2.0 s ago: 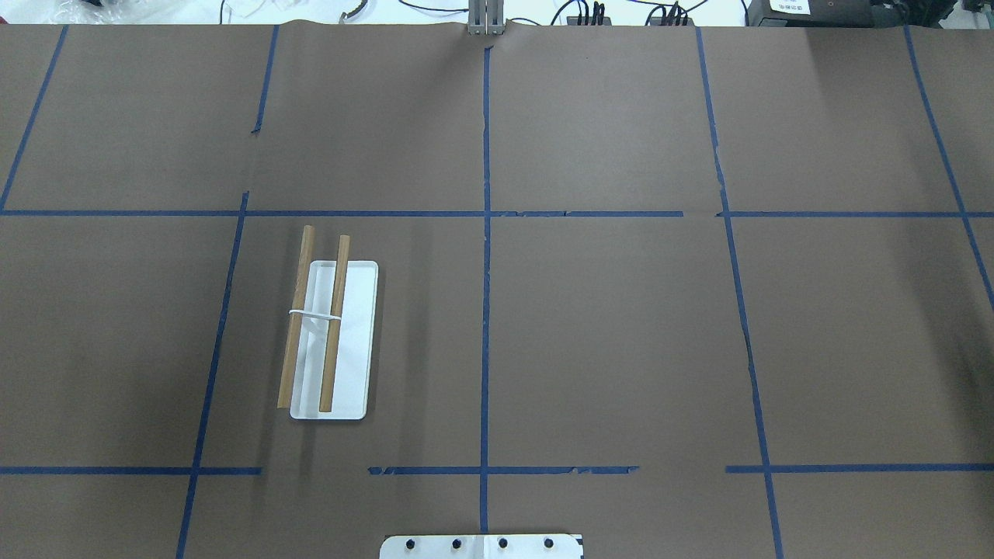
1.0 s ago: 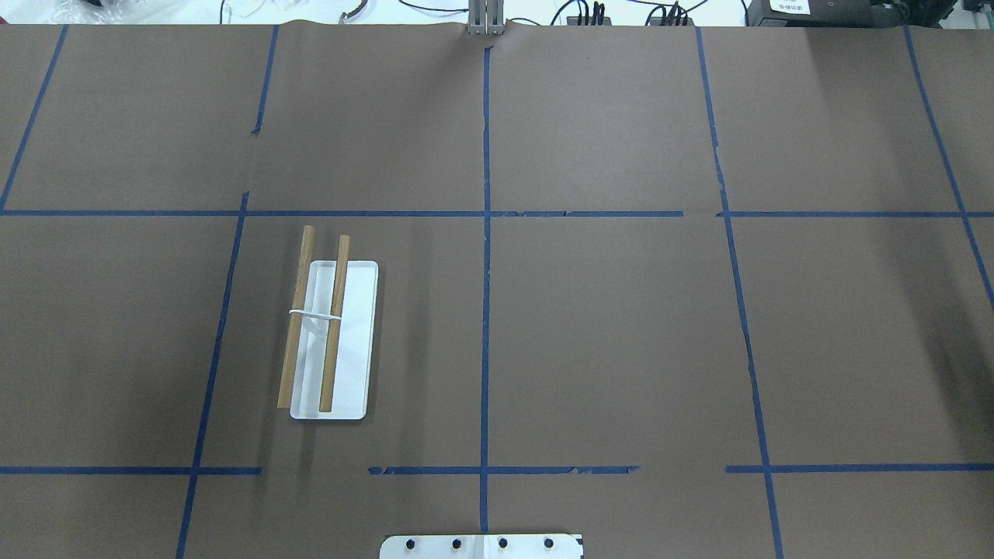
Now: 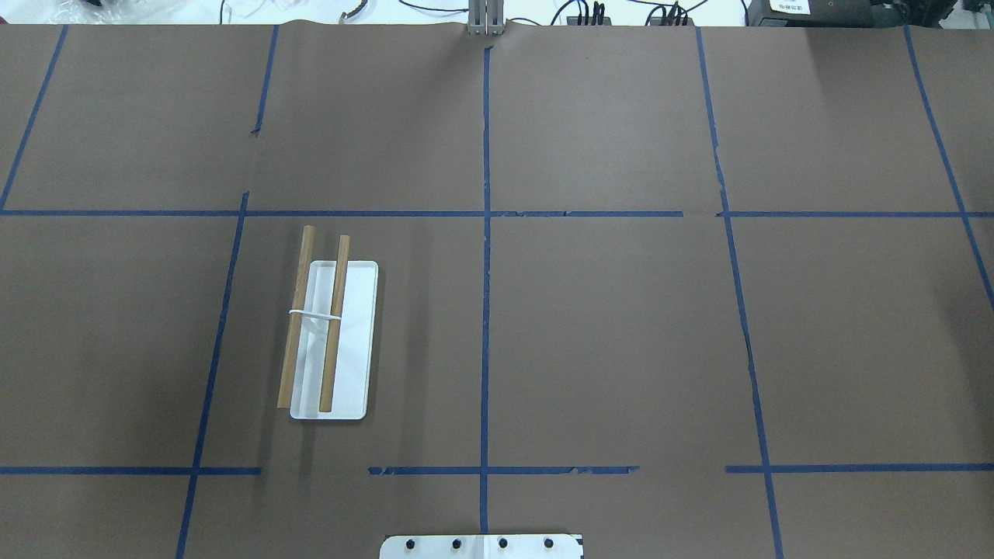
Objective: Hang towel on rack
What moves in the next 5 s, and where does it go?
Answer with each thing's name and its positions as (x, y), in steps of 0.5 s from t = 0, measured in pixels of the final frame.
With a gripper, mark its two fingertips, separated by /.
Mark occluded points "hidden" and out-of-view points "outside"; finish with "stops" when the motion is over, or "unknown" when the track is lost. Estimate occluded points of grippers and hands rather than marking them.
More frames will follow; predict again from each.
purple towel: hidden hidden hidden hidden (982, 279) (799, 212) (603, 233) (540, 255) (495, 273) (470, 283) (455, 285)
robot's left gripper: outside outside outside outside outside outside (140, 158)/(187, 146) (281, 176)/(331, 142) (362, 207)/(411, 155) (401, 202)/(449, 147) (419, 213)/(467, 161)
robot's right gripper: outside outside outside outside outside (868, 156)/(870, 156) (653, 160)/(655, 161) (546, 182)/(548, 183) (479, 203)/(481, 203) (454, 220)/(456, 220) (450, 224)/(452, 224)

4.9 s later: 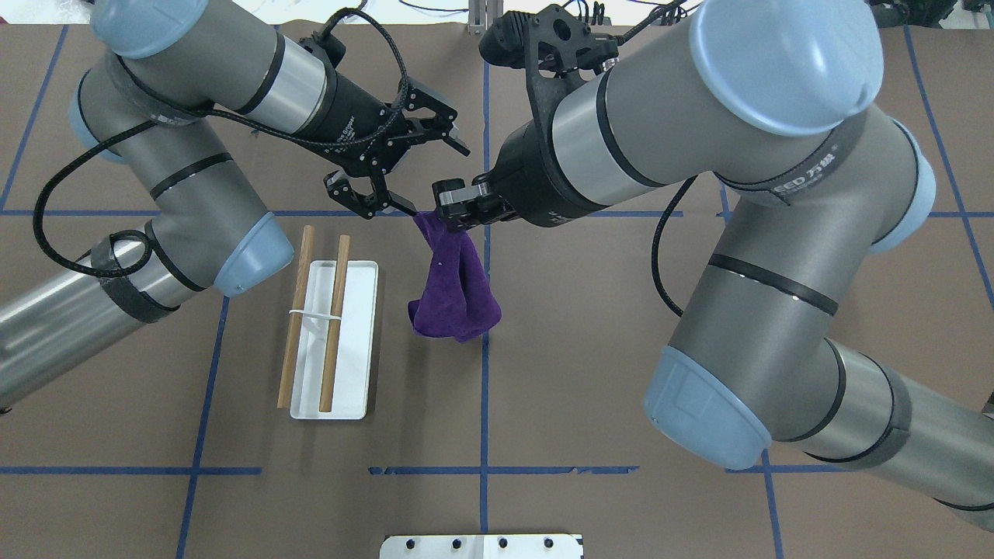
purple towel: (453, 286) (460, 284) (462, 279) (463, 273) (457, 272) (428, 277) (354, 293) (301, 290) (321, 297) (332, 301) (331, 301)
robot's left gripper: (415, 207)/(463, 154) (424, 221)/(469, 172) (426, 225)/(471, 177) (445, 232)/(475, 201) (458, 221)/(459, 220) (413, 230)/(414, 229) (313, 252)/(314, 252) (215, 251)/(215, 250) (197, 260)/(205, 255) (161, 273)/(203, 246) (103, 252)/(151, 239)
robot's right gripper: (450, 225)/(452, 224) (452, 222)/(454, 222) (455, 211)/(457, 211) (452, 205)/(455, 204) (459, 206)/(462, 205) (524, 215)/(577, 213) (609, 193)/(672, 200) (649, 171)/(711, 182) (665, 159)/(727, 172) (712, 143)/(774, 160) (840, 161)/(902, 168)

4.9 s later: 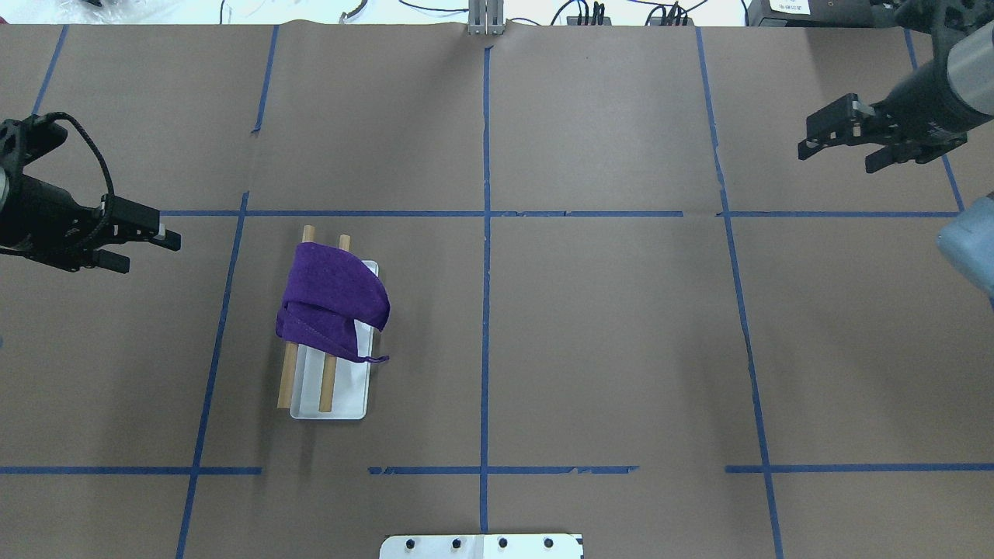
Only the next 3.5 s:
robot's left gripper: (128, 264)/(176, 243) outside/(40, 217) outside outside outside outside outside outside
robot's right gripper: (798, 152)/(861, 164) (935, 176)/outside outside outside outside stops

